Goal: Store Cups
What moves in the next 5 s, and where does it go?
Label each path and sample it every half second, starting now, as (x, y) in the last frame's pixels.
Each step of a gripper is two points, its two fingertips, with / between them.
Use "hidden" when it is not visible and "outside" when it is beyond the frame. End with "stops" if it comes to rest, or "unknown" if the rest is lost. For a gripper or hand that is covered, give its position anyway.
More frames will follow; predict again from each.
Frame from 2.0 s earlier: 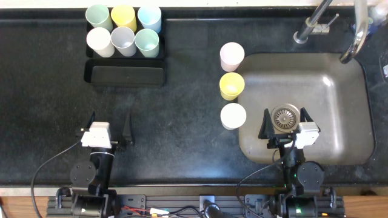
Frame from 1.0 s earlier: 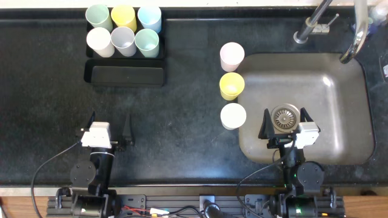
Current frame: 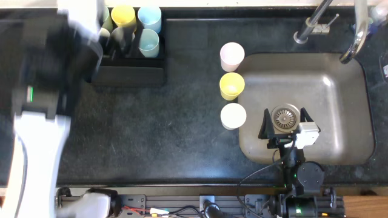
pink cup: (232, 57) (232, 57) (232, 57) (232, 57) (232, 56) (214, 48) (83, 40) (89, 66) (93, 67) (96, 67) (97, 67)
robot's left gripper: (103, 24)/(138, 28) (212, 42)/(241, 37) (209, 62)/(237, 53) (204, 61)/(232, 52) (207, 64)/(224, 58) (204, 52)/(205, 52) (73, 52)/(73, 51) (79, 78)/(79, 78) (82, 76)/(83, 76) (88, 77)/(89, 77) (83, 88)/(98, 65)

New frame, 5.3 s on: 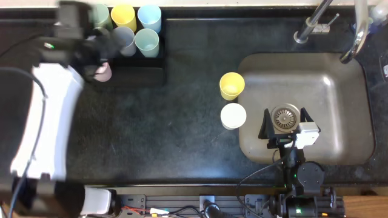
yellow cup: (232, 86) (232, 86) (232, 86) (230, 85) (186, 71) (132, 56) (129, 60) (125, 64) (124, 67) stops
robot's left gripper: (98, 65)/(120, 42) (195, 83)/(226, 75) (202, 92)/(230, 83) (203, 91)/(225, 83) (207, 82)/(208, 82) (111, 68)/(112, 68) (108, 69)/(108, 69) (110, 72)/(112, 71) (108, 79)/(122, 60) (102, 81)/(120, 57) (77, 127)/(100, 99)

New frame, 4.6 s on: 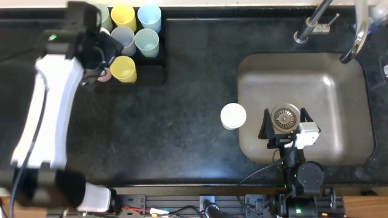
robot's left gripper: (97, 79)/(115, 53) (82, 120)/(109, 101) (96, 111)/(129, 116) stops
robot's right gripper: (269, 111)/(302, 109) (269, 110)/(302, 109) (269, 111)/(302, 109) (269, 111)/(302, 109) (269, 111)/(302, 109) (269, 110)/(303, 109) (276, 118)/(315, 116) (248, 119)/(277, 106) (241, 111)/(266, 97) (240, 113)/(264, 98) (249, 107)/(249, 107)

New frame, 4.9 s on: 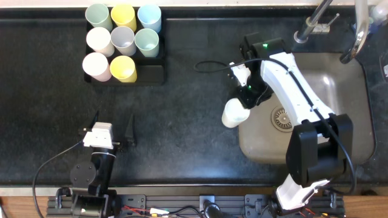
white cup: (236, 113) (222, 105) (170, 66) (163, 67) (157, 69) (154, 70) stops
robot's right gripper: (248, 108)/(255, 103) (236, 103)/(236, 103) (186, 57)/(186, 57) (166, 55)/(166, 55) (169, 62)/(169, 62) (166, 64)/(166, 64) (166, 66)/(166, 66) (159, 73)/(179, 53) (163, 55)/(186, 35) (227, 47)/(263, 30) (289, 90)/(329, 96)

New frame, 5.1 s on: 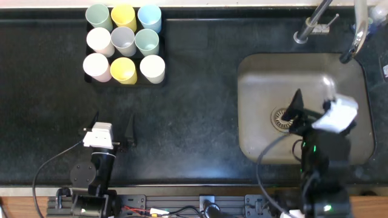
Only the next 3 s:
robot's right gripper: (299, 94)/(337, 104) (296, 106)/(329, 118) (292, 107)/(324, 118) (291, 107)/(323, 117) (273, 109)/(305, 111) stops

